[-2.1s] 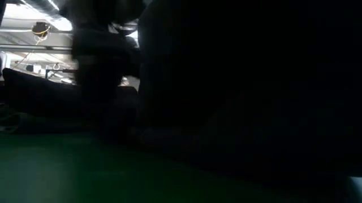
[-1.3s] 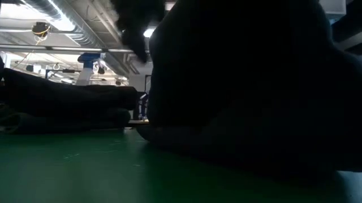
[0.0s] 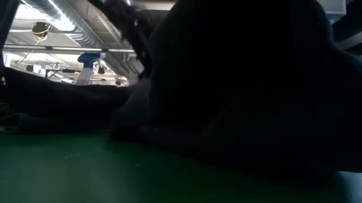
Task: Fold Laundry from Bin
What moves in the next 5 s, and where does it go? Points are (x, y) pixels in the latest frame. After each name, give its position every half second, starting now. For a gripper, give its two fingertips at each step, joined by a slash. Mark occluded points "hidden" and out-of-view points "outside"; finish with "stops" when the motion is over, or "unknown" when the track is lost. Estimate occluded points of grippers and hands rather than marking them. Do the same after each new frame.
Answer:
blue denim jeans: (244, 98) (244, 98) (244, 98) (238, 99) (238, 105) (242, 108) (243, 108) (243, 108) (243, 108) (241, 108) (243, 110)
robot's left gripper: (169, 91)/(175, 90) (162, 125)/(168, 123) (161, 87)/(161, 87) (115, 38)/(116, 37) outside outside outside outside outside outside outside
robot's right gripper: (225, 80)/(226, 81) (225, 84)/(227, 85) (231, 88)/(234, 88) (247, 108)/(252, 108) (257, 120)/(261, 117) (249, 117)/(252, 115) (250, 118)/(252, 116) (248, 117)/(253, 117) (248, 117)/(252, 116) (244, 115)/(247, 114) (245, 115)/(246, 115)

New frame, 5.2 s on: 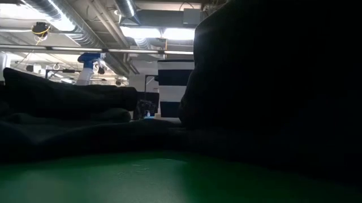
blue denim jeans: (244, 111) (245, 111) (243, 112) (233, 113) (235, 114) (235, 114) (235, 114) (235, 115) (235, 116) (235, 117) (236, 111)
robot's left gripper: outside outside outside (92, 144)/(96, 141) (168, 37)/(172, 27) (237, 67)/(251, 40) (254, 122)/(272, 116) (245, 70)/(257, 63) (227, 102)/(232, 100) (259, 94)/(267, 94) (293, 64)/(294, 63)
robot's right gripper: (245, 115)/(246, 115) (245, 115)/(247, 114) (249, 132)/(255, 129) (255, 130)/(264, 128) (261, 77)/(265, 79) (306, 24)/(295, 40) (320, 30)/(305, 46) (321, 29)/(306, 46) (322, 29)/(305, 46) (321, 29)/(305, 46) (317, 31)/(303, 46)

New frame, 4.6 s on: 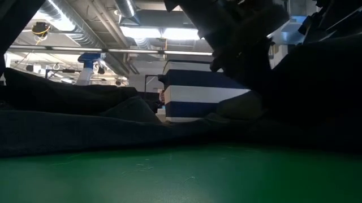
blue denim jeans: (235, 117) (237, 110) (236, 109) (235, 110) (235, 110) (235, 110) (235, 110) (238, 96) (219, 84) (181, 84) (157, 89)
robot's left gripper: (264, 90)/(275, 88) (297, 35)/(298, 34) outside (209, 35)/(219, 15) (254, 135)/(268, 134) (247, 112)/(260, 112) (249, 147)/(257, 148) (245, 1)/outside outside outside outside
robot's right gripper: (321, 29)/(305, 46) (316, 32)/(302, 47) (315, 34)/(302, 47) (315, 36)/(302, 49) (314, 36)/(301, 49) (318, 39)/(304, 51) (318, 39)/(305, 52) (307, 44)/(296, 53) (302, 76)/(292, 80) (284, 90)/(277, 90) (257, 100)/(258, 99)

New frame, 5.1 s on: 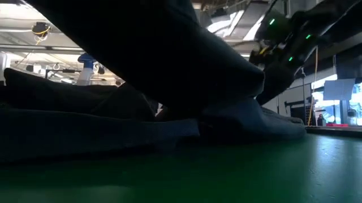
blue denim jeans: (153, 90) (142, 94) (132, 98) (122, 103) (122, 106) (122, 110) (120, 106) (117, 93) (117, 99) (122, 106) (122, 107)
robot's right gripper: (253, 106)/(253, 107) (253, 137)/(256, 134) (254, 137)/(256, 133) (252, 136)/(255, 133) (251, 136)/(254, 133) (251, 136)/(254, 133) (251, 136)/(254, 133) (250, 136)/(253, 133) (251, 136)/(254, 134) (251, 136)/(255, 134) (238, 103)/(243, 106)

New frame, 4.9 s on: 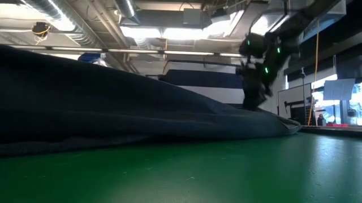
blue denim jeans: (122, 107) (122, 107) (122, 107) (122, 107) (122, 107) (122, 108) (117, 94) (116, 91) (119, 97) (124, 105) (124, 106)
robot's right gripper: (243, 116)/(248, 116) (218, 65)/(220, 77) (192, 34)/(186, 57) outside/(86, 27) outside/(20, 88) outside/(28, 126) outside outside (90, 73)/(91, 75) (63, 2)/(83, 40) (141, 24)/(147, 43)

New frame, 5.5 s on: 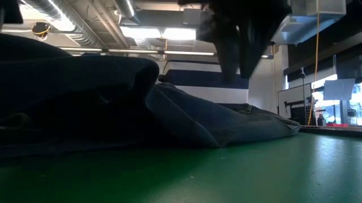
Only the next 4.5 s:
blue denim jeans: (124, 106) (122, 107) (119, 108) (117, 109) (116, 109) (116, 109) (116, 109) (116, 109) (119, 109) (124, 109)
robot's left gripper: outside outside outside outside outside (111, 19)/(117, 10) (135, 82)/(140, 75) (133, 112)/(138, 105) (138, 97)/(138, 96) (130, 97)/(130, 96)
robot's right gripper: (247, 76)/(231, 81) (266, 94)/(251, 96) (227, 73)/(225, 71) (248, 72)/(247, 72) (258, 87)/(258, 86) (229, 95)/(228, 96) (237, 103)/(235, 106) stops

